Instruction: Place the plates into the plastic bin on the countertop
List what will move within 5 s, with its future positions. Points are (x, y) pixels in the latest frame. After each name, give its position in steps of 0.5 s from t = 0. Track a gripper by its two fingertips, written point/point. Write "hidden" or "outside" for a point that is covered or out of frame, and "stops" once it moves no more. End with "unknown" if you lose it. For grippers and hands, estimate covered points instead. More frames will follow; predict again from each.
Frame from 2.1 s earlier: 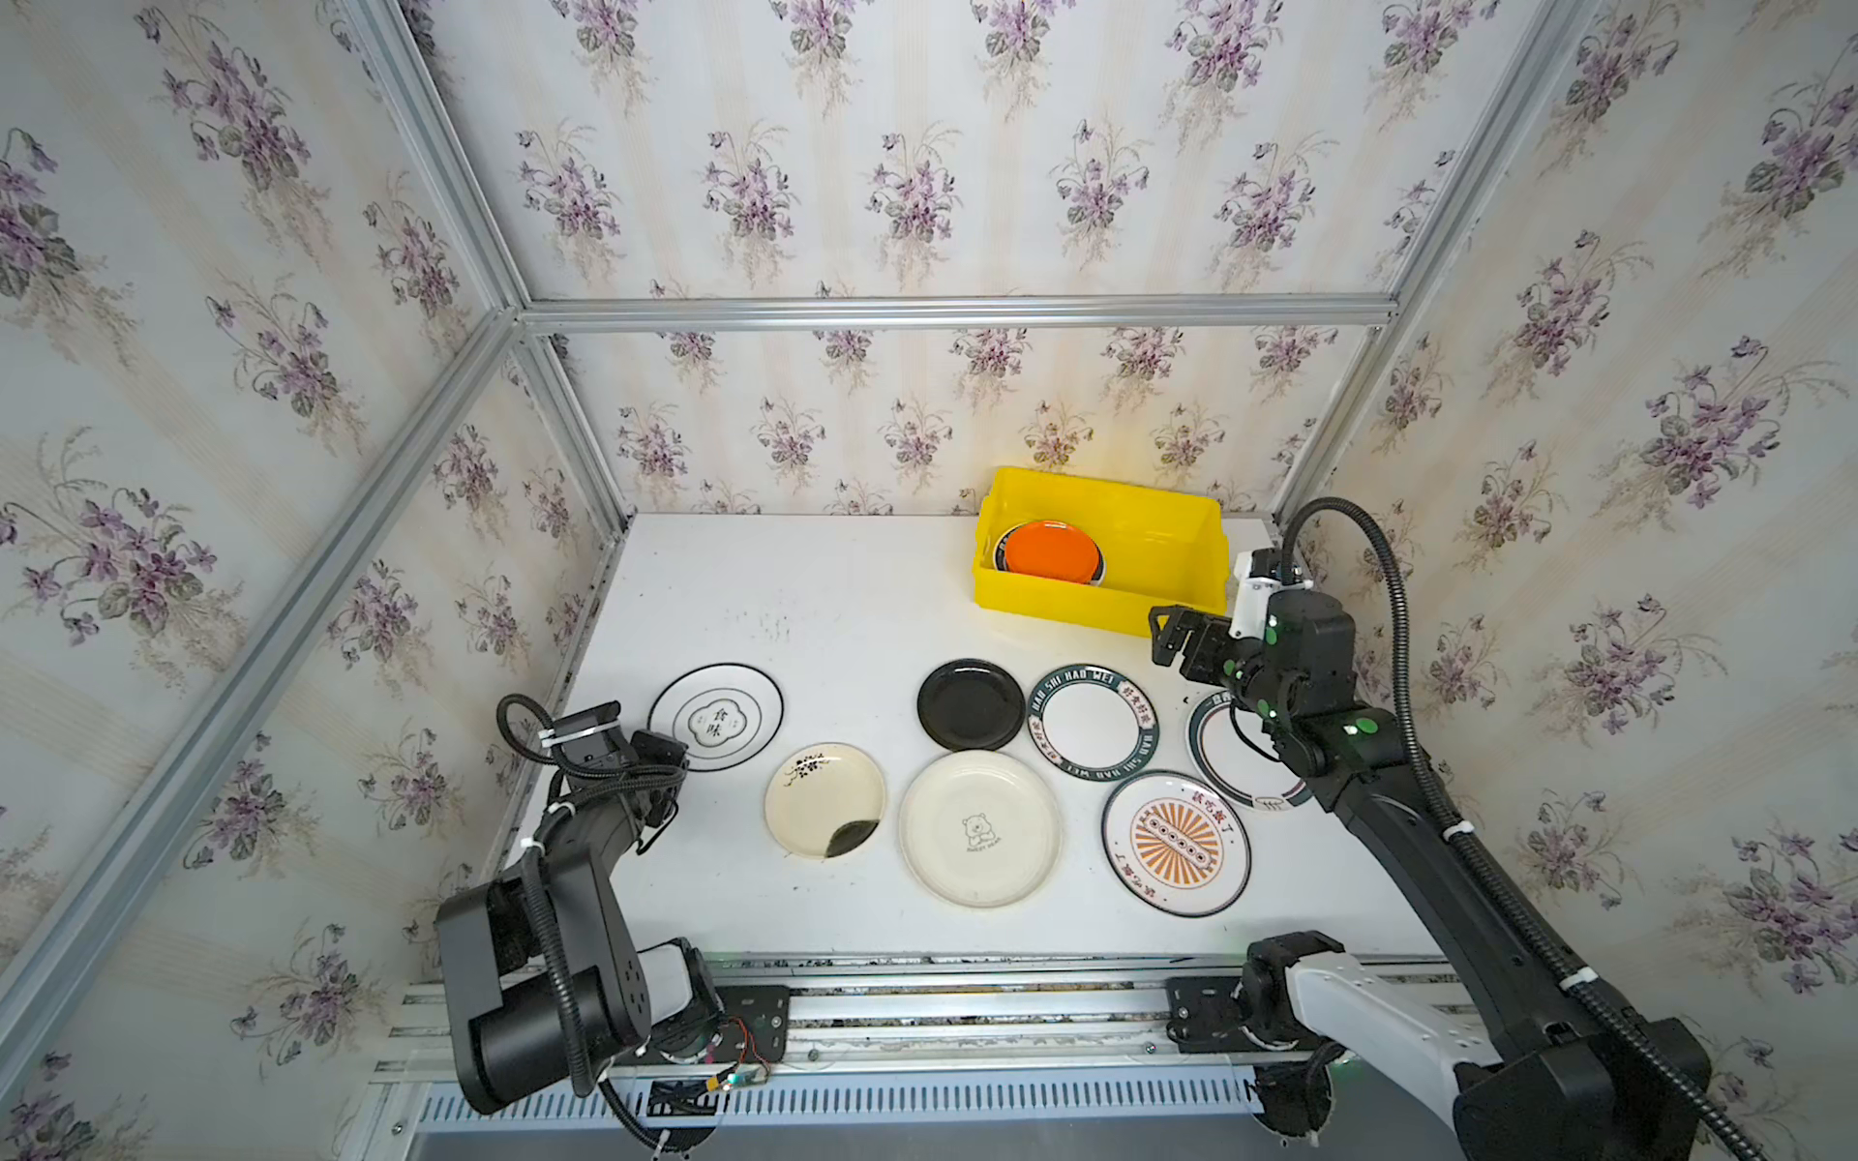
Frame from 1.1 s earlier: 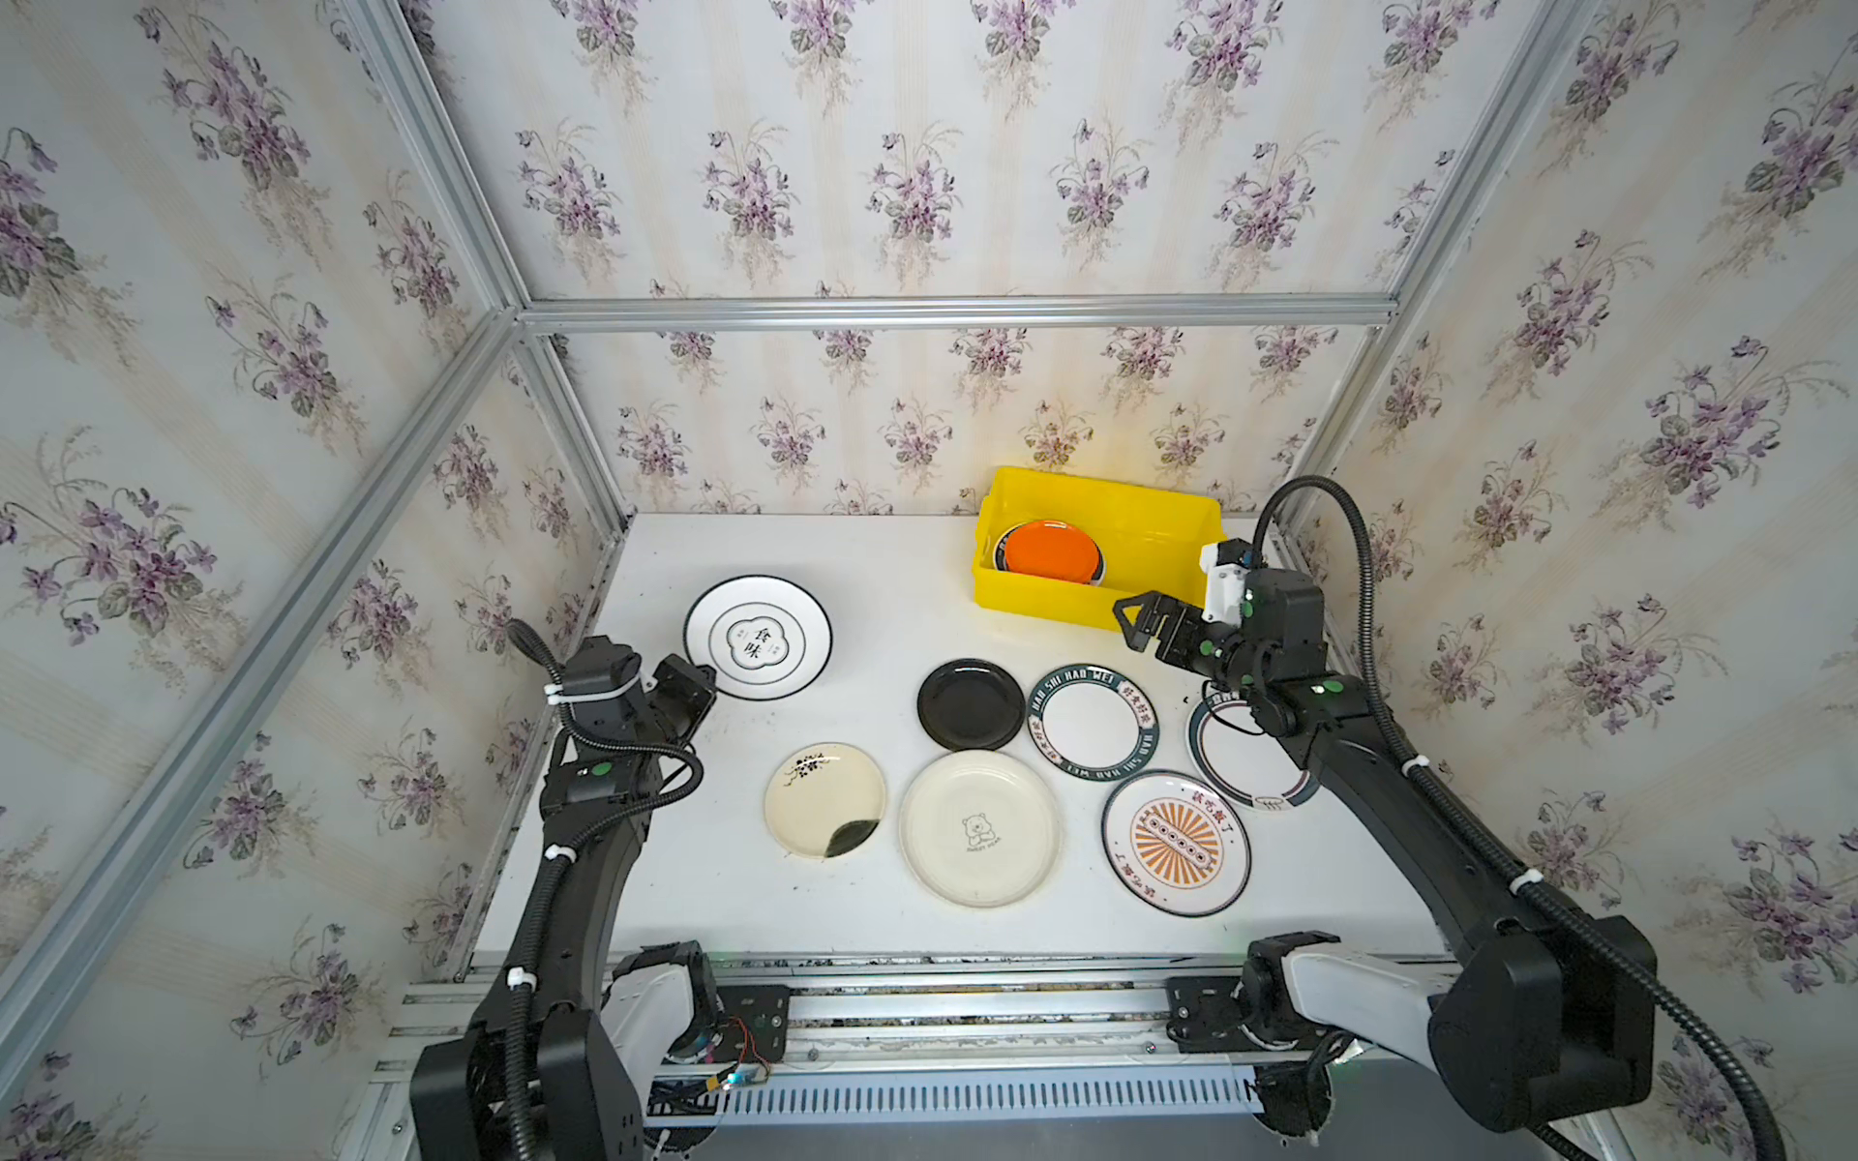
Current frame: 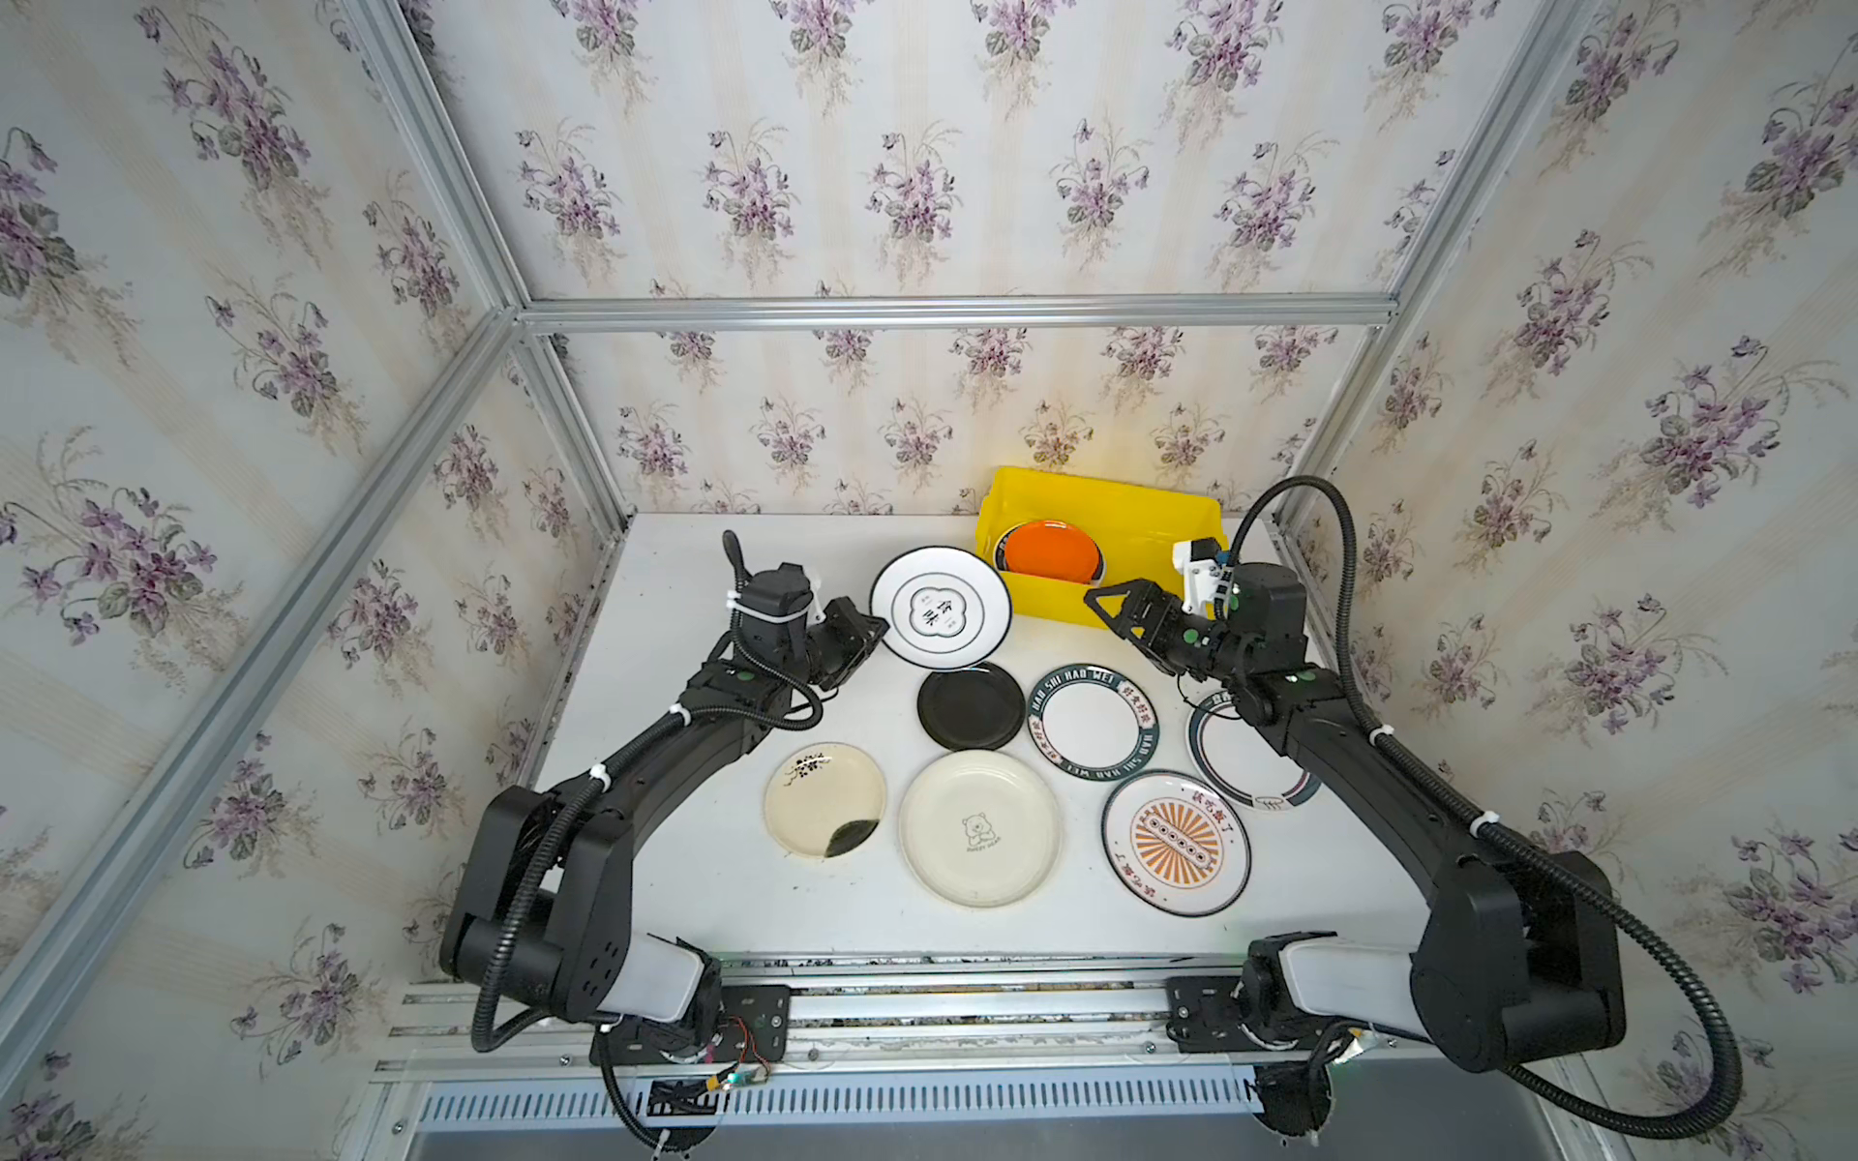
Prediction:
white plate with thin black rings: (941, 607) (1004, 595) (1034, 595) (1036, 598) (1051, 606) (1075, 600) (1109, 583) (1100, 540) (1080, 517) (1074, 534) (1060, 532)
robot's left gripper: (883, 626)/(885, 624) (941, 608)/(943, 605) (971, 607)/(973, 605) (976, 609)/(979, 606) (937, 609)/(981, 580) (868, 614)/(913, 584) (806, 626)/(856, 595) (789, 633)/(830, 598) (810, 623)/(843, 594) stops
robot's right gripper: (1087, 595)/(1120, 623) (1087, 600)/(1113, 625) (1083, 607)/(1099, 624) (1086, 612)/(1089, 615) (1098, 619)/(1101, 622) (1122, 613)/(1125, 616) (1156, 591)/(1160, 594) (1143, 547)/(1147, 550) (1119, 519)/(1123, 522) (1108, 539)/(1111, 542) (1088, 535)/(1091, 538)

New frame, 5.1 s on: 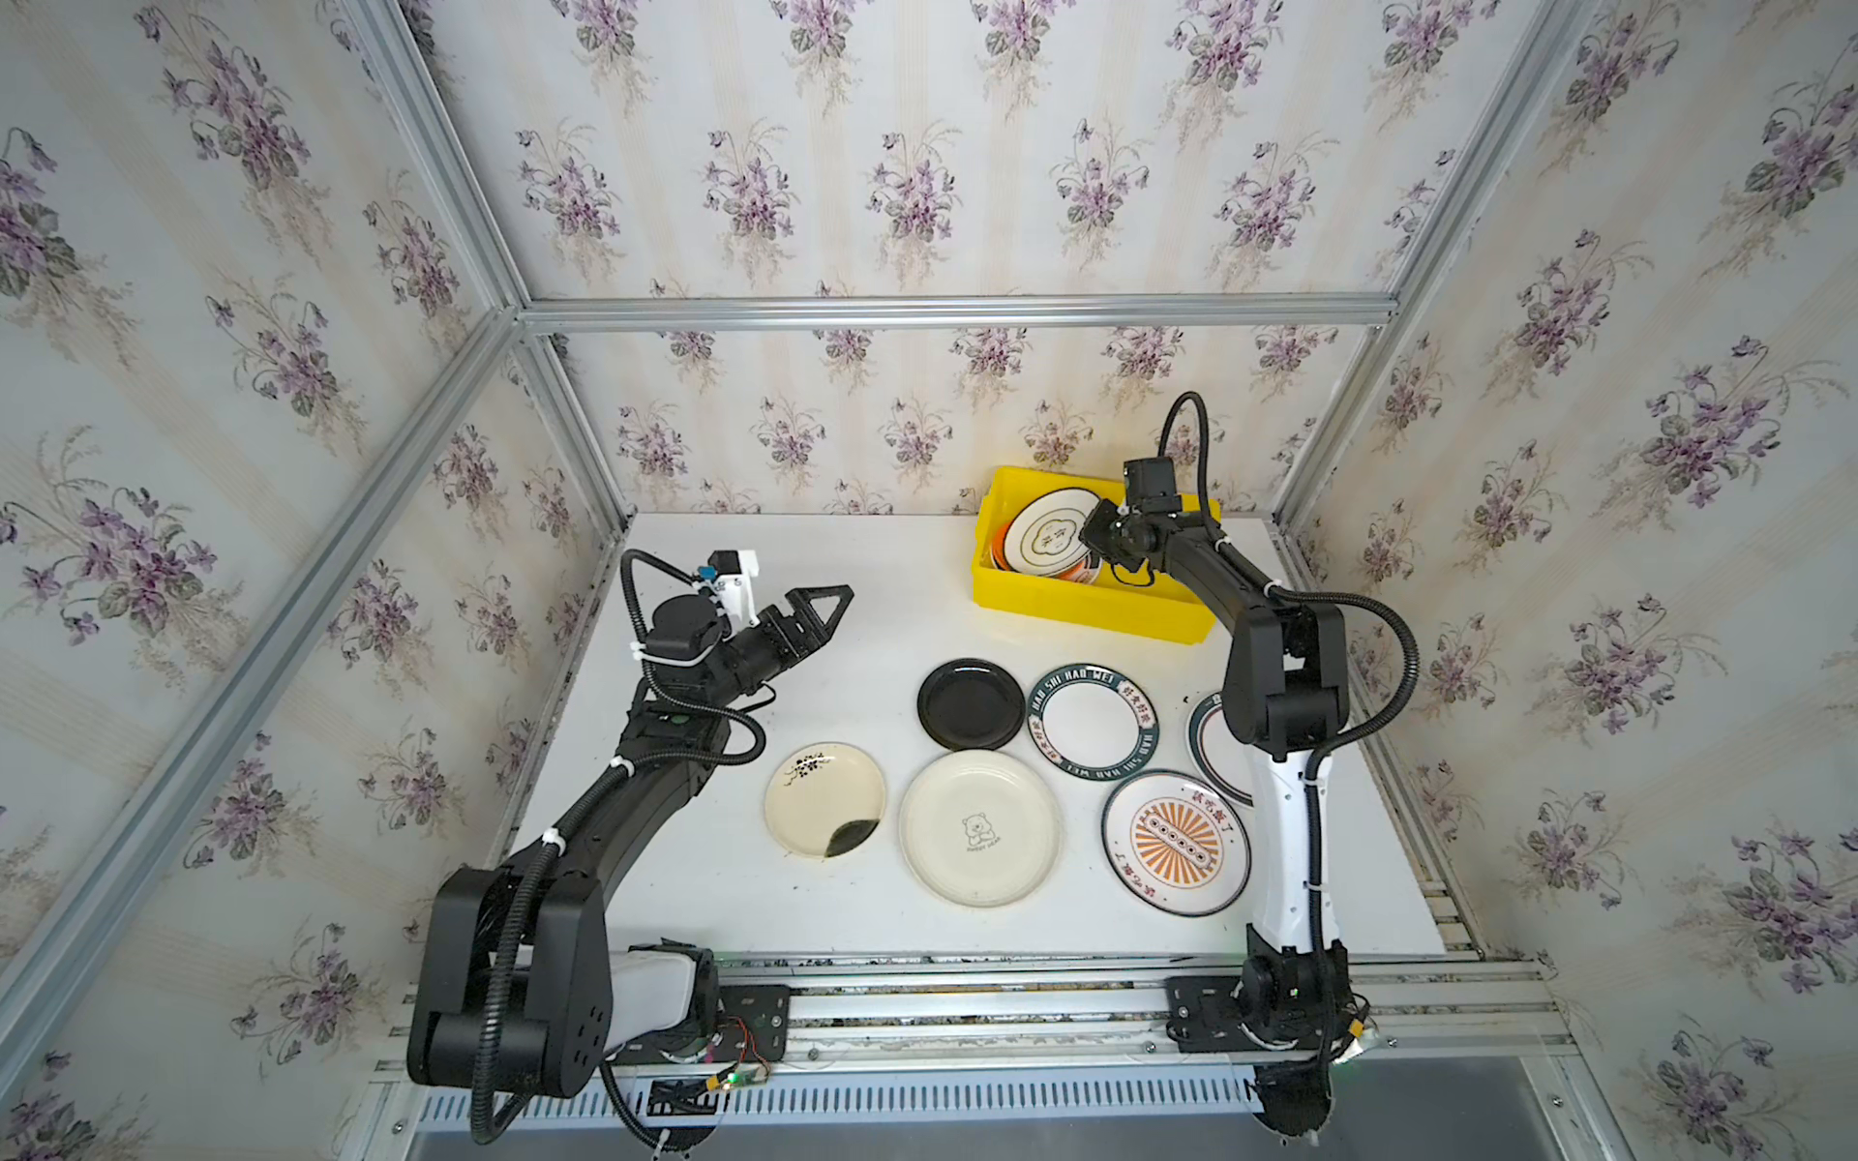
robot's left gripper: (818, 617)/(850, 592) (823, 618)/(855, 594) (809, 630)/(847, 601) (783, 681)/(826, 647) (769, 728)/(817, 691) (763, 766)/(814, 728) (759, 824)/(809, 780) (761, 841)/(808, 799) (773, 833)/(801, 808) (777, 827)/(793, 813) (779, 820)/(785, 815)
robot's right gripper: (1086, 532)/(1092, 537) (1072, 536)/(1099, 553) (1077, 524)/(1133, 547) (1115, 529)/(1179, 547) (1123, 615)/(1181, 628) (1135, 673)/(1188, 686) (1122, 688)/(1168, 701) (1119, 688)/(1162, 703) (1118, 692)/(1161, 707) stops

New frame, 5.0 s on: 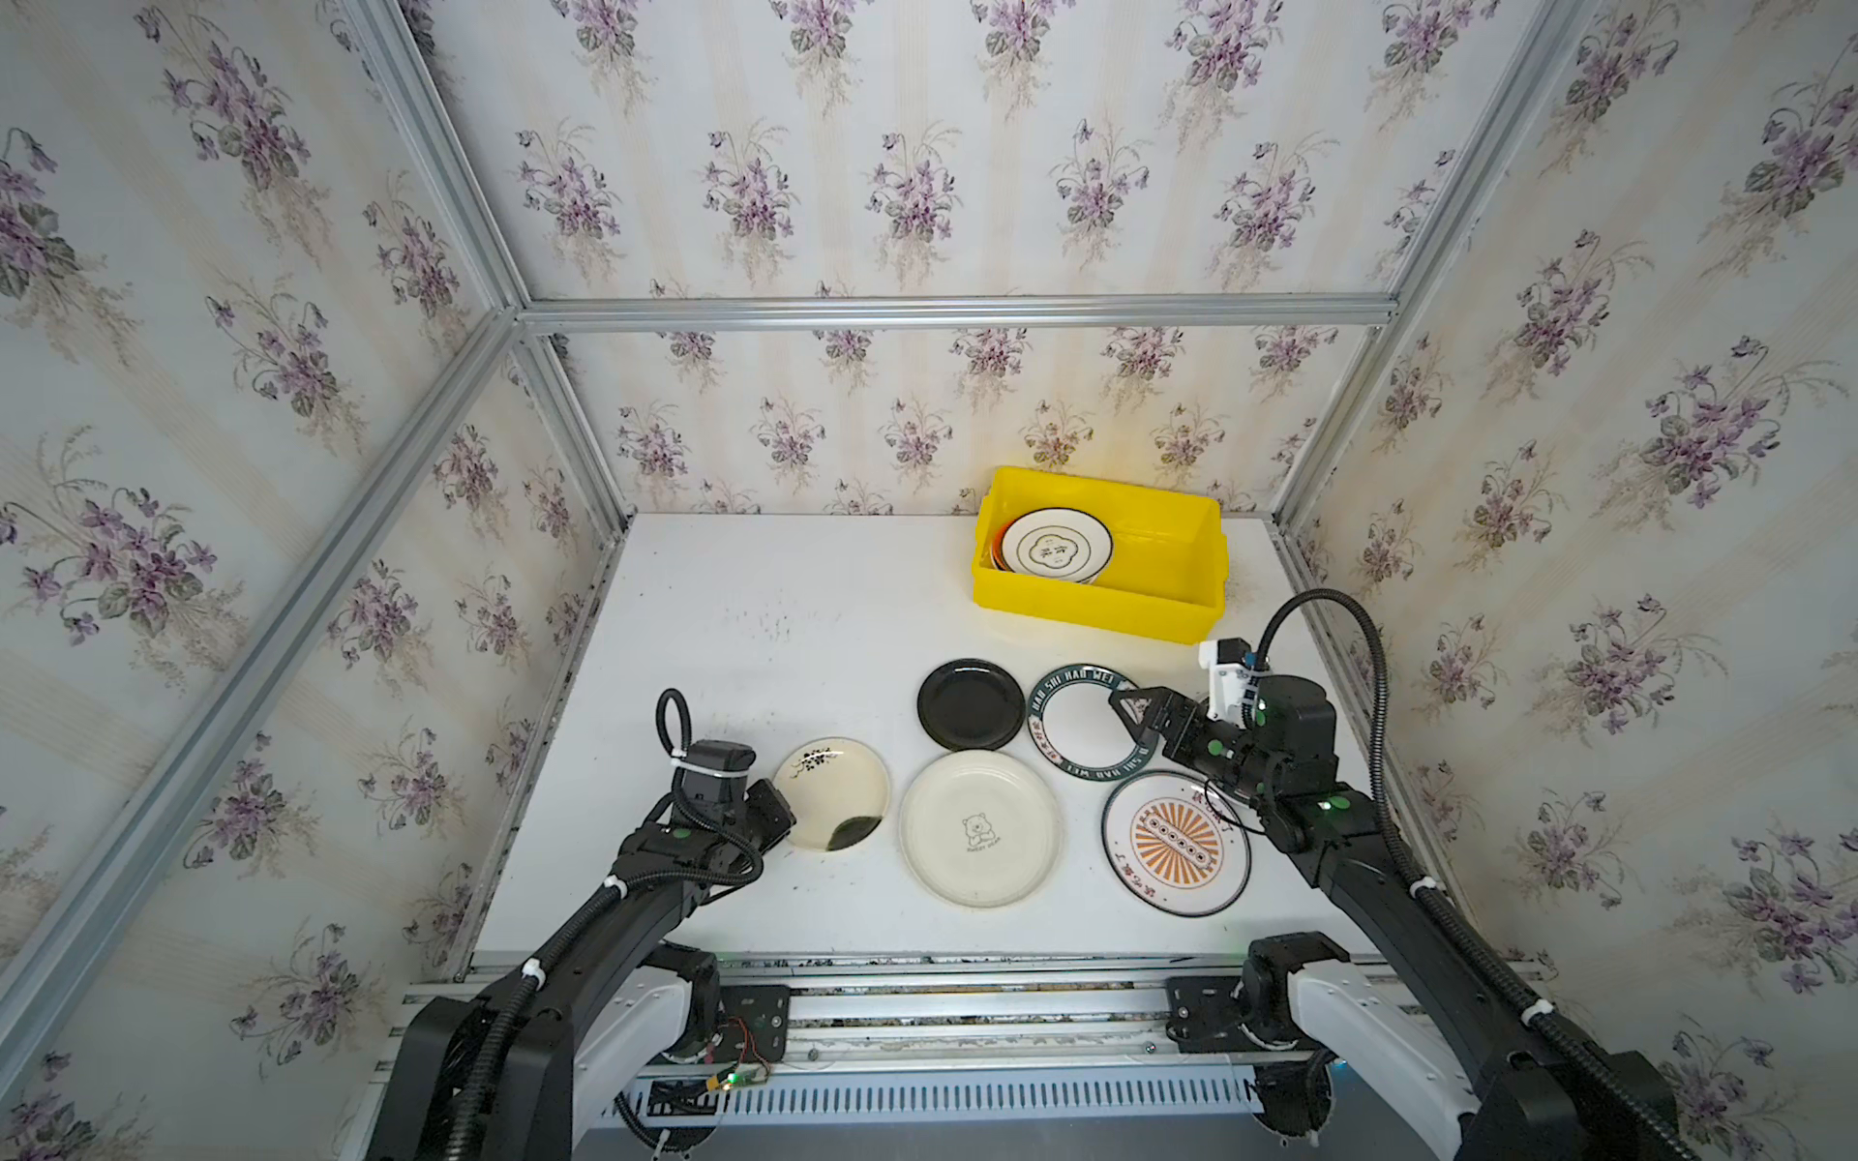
small cream plate with dark patch: (830, 792) (836, 778) (836, 777) (838, 768) (860, 736) (938, 713) (1006, 701) (1053, 705) (1074, 711) (1074, 709) (1079, 669)
robot's left gripper: (779, 820)/(785, 815) (786, 800)/(789, 798) (786, 797)/(789, 795) (787, 789)/(789, 787) (796, 756)/(799, 754) (869, 731)/(872, 729) (951, 705)/(954, 703) (1008, 696)/(1011, 695) (1017, 704)/(1019, 704) (973, 699)/(1029, 680) (886, 688)/(942, 662)
robot's right gripper: (1112, 697)/(1152, 716) (1110, 698)/(1150, 718) (1110, 700)/(1149, 719) (1110, 701)/(1149, 720) (1108, 703)/(1145, 724) (1104, 700)/(1138, 723) (1107, 698)/(1139, 720) (1104, 713)/(1124, 731) (1113, 721)/(1115, 723) (1113, 721)/(1116, 724) (1119, 678)/(1123, 681)

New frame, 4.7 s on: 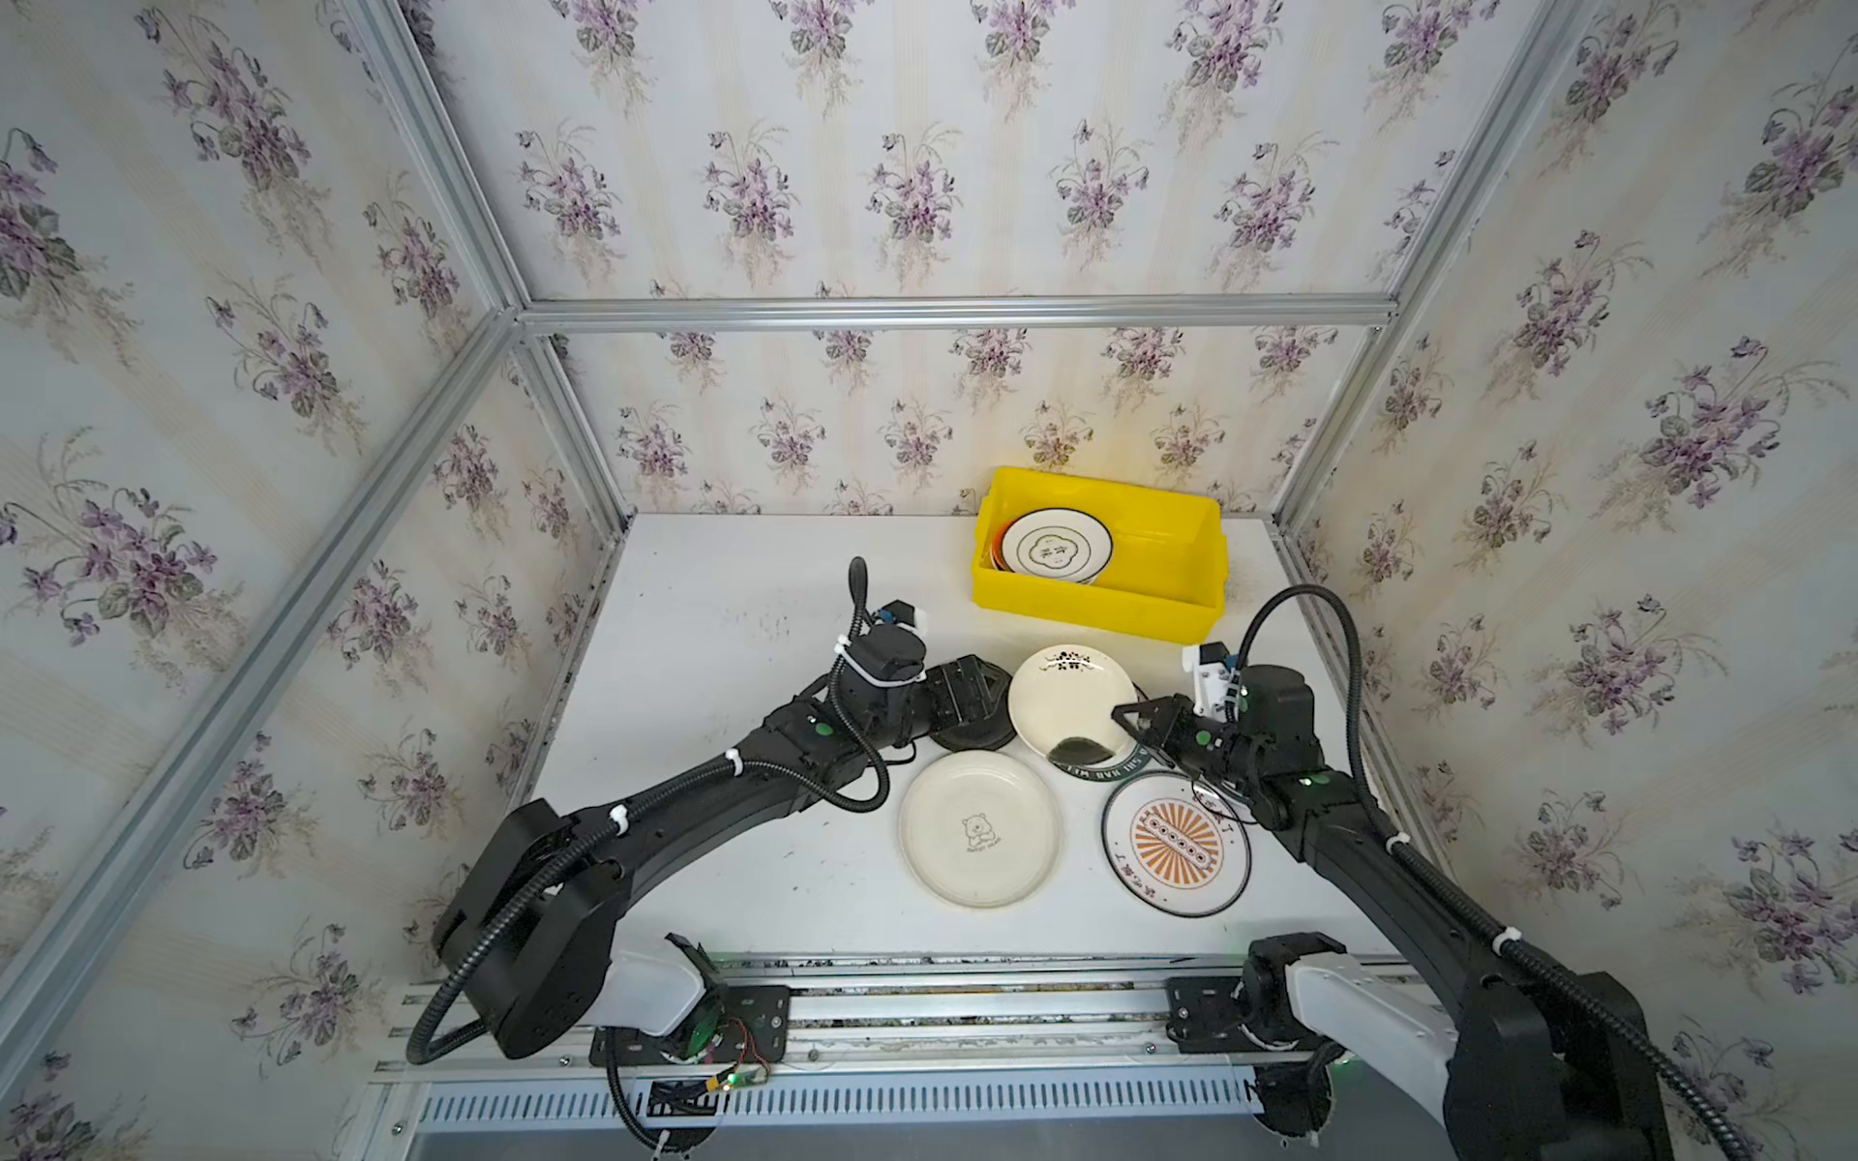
small cream plate with dark patch: (1074, 705) (1083, 644) (1081, 586) (1078, 544) (1072, 536) (1060, 540) stops
robot's left gripper: (944, 697)/(1001, 676) (860, 686)/(916, 659) (798, 700)/(850, 674) (808, 688)/(864, 674) (821, 689)/(878, 680) (822, 690)/(879, 678) (819, 690)/(875, 677) (822, 691)/(876, 677) (840, 698)/(888, 684) (864, 717)/(907, 702) (914, 716)/(958, 706)
robot's right gripper: (1113, 711)/(1116, 714) (1125, 651)/(1129, 653) (1126, 591)/(1131, 594) (1117, 537)/(1121, 540) (1107, 536)/(1112, 539) (1096, 536)/(1100, 539) (1080, 529)/(1115, 549) (1119, 521)/(1178, 546) (1236, 610)/(1301, 650) (1263, 709)/(1319, 766) (1234, 762)/(1287, 821)

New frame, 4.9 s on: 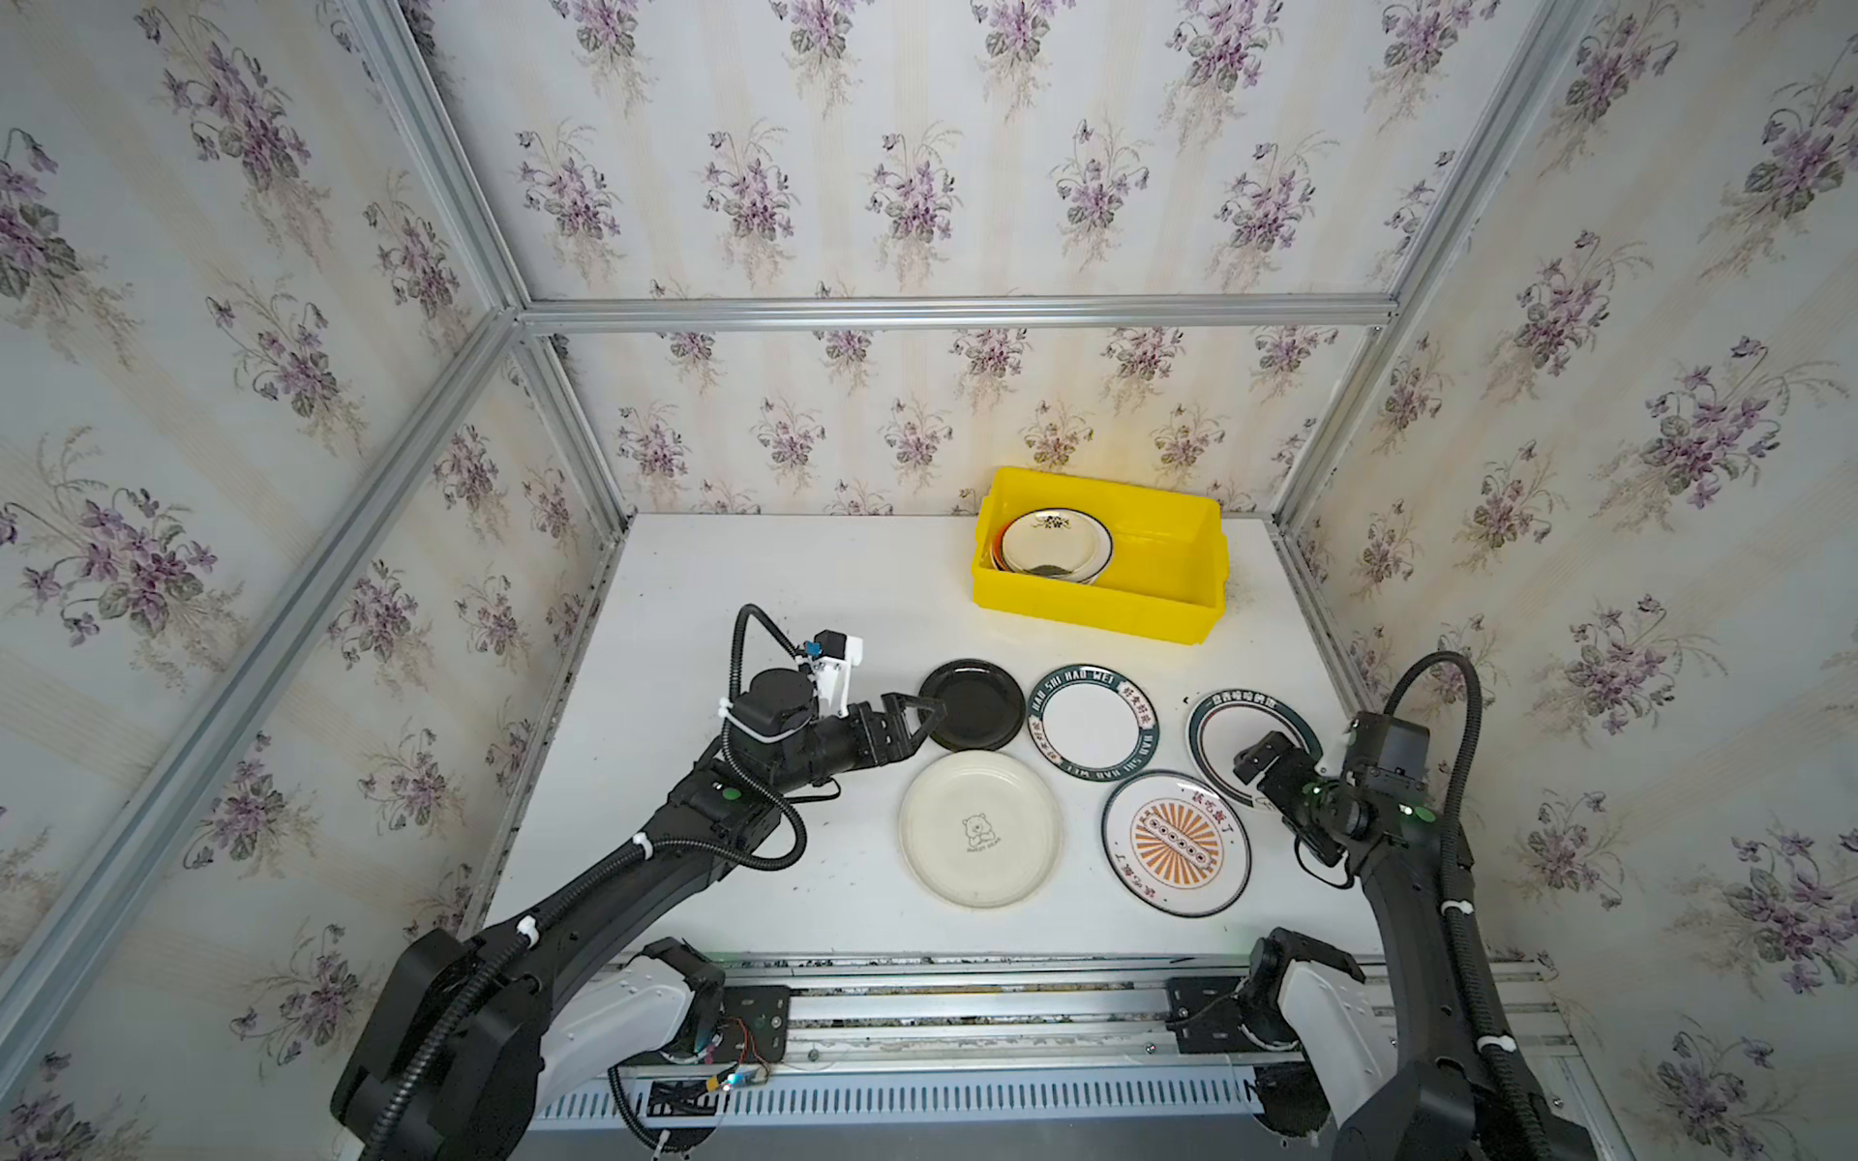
white plate with green and red rim: (1254, 746) (1254, 746) (1254, 737) (1254, 735) (1231, 724) (1228, 720) (1239, 719) (1258, 715) (1264, 700) (1272, 670) (1251, 630)
robot's left gripper: (900, 718)/(944, 708) (947, 705)/(990, 696) (950, 700)/(996, 691) (949, 704)/(997, 693) (935, 714)/(983, 704) (937, 720)/(985, 710) (934, 709)/(983, 700) (933, 723)/(979, 722) stops
robot's right gripper: (1239, 757)/(1294, 814) (1227, 785)/(1267, 846) (1244, 758)/(1268, 809) (1263, 782)/(1271, 804) (1261, 776)/(1264, 783) (1253, 767)/(1254, 773) (1286, 756)/(1288, 762) (1303, 758)/(1306, 763) (1312, 743)/(1316, 749) (1321, 715)/(1324, 720) (1304, 670)/(1306, 675)

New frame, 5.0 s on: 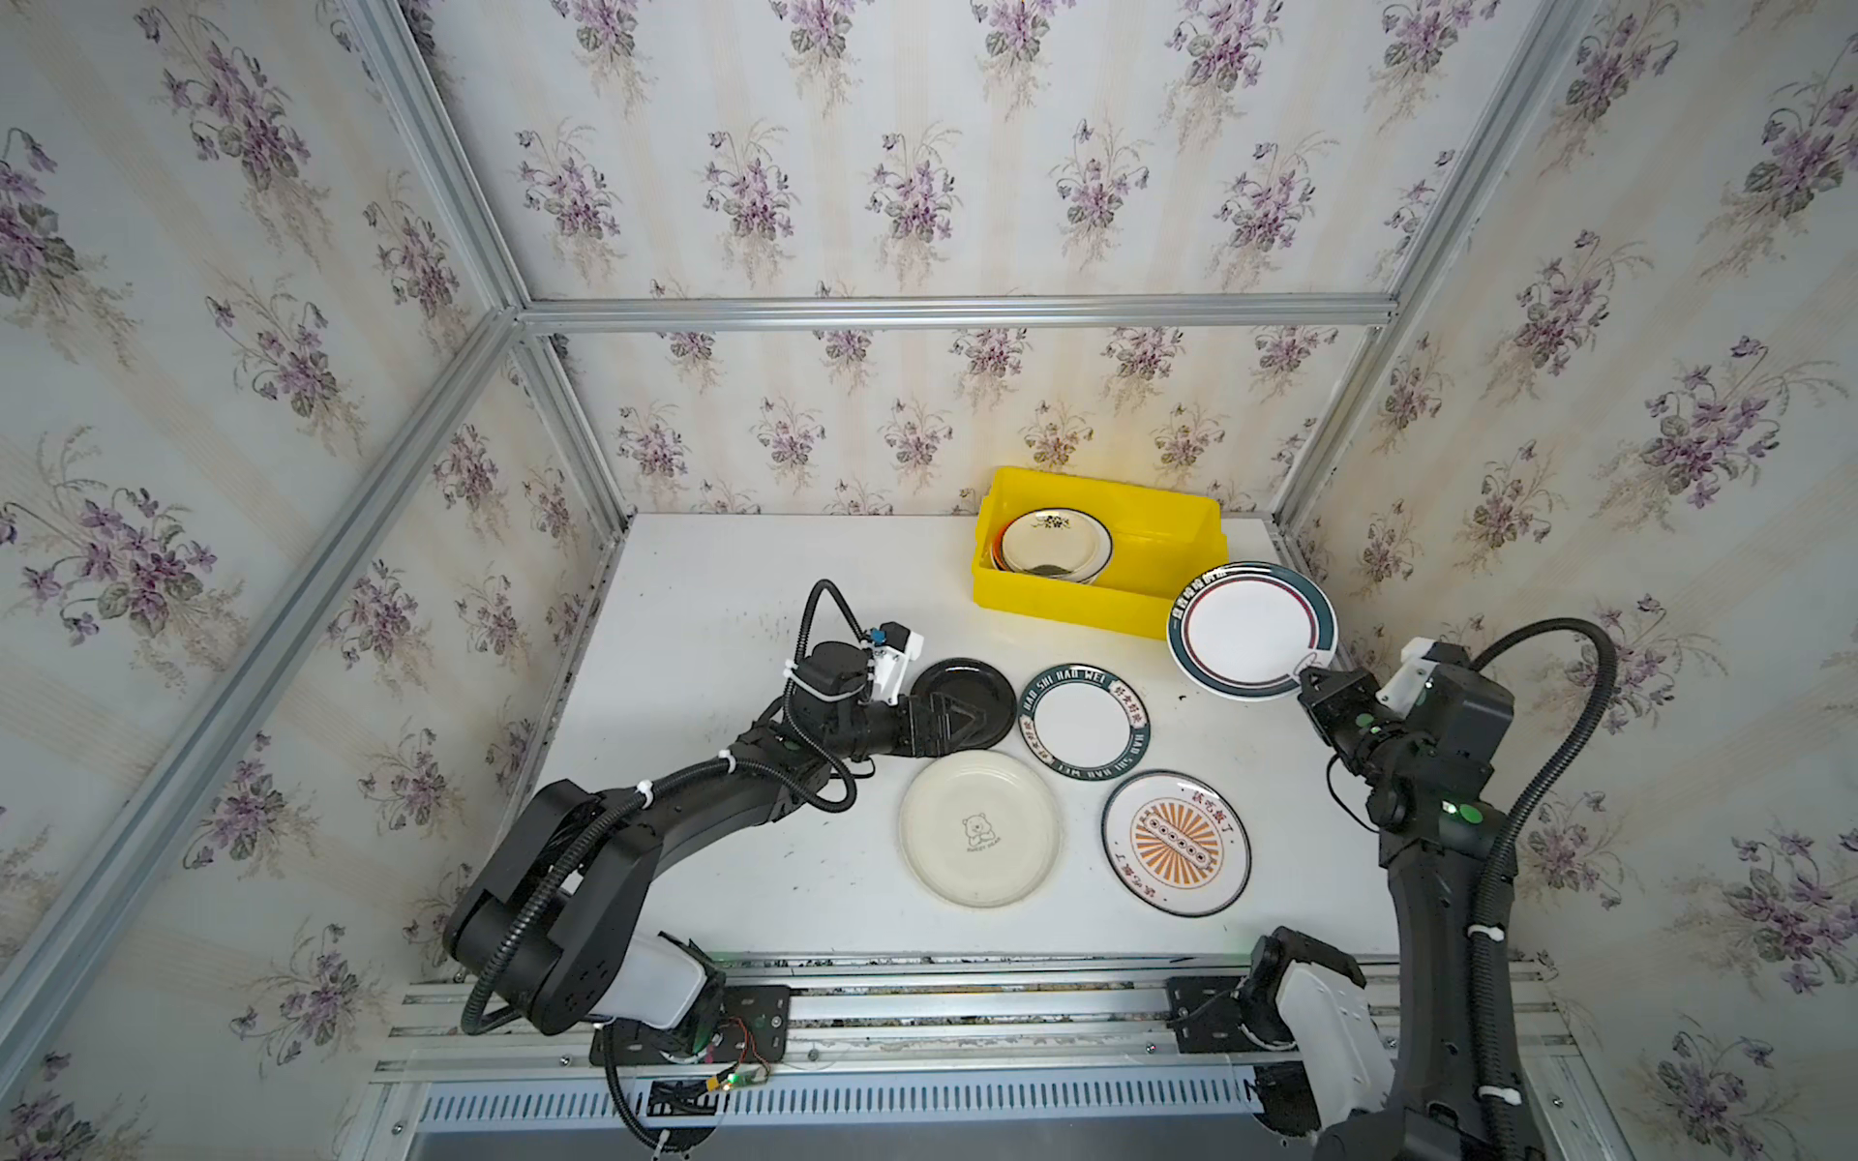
white plate with green and red rim: (1251, 630) (1184, 598) (1135, 551) (1089, 508) (1073, 520) (1058, 533) (1045, 543) stops
robot's right gripper: (1303, 670)/(1306, 675) (1238, 629)/(1241, 633) (1186, 574)/(1189, 578) (1133, 525)/(1137, 528) (1102, 543)/(1105, 546) (1087, 541)/(1102, 552) (1108, 521)/(1135, 539) (1179, 608)/(1221, 633) (1207, 730)/(1271, 768) (1199, 796)/(1262, 845) (1204, 826)/(1262, 884)

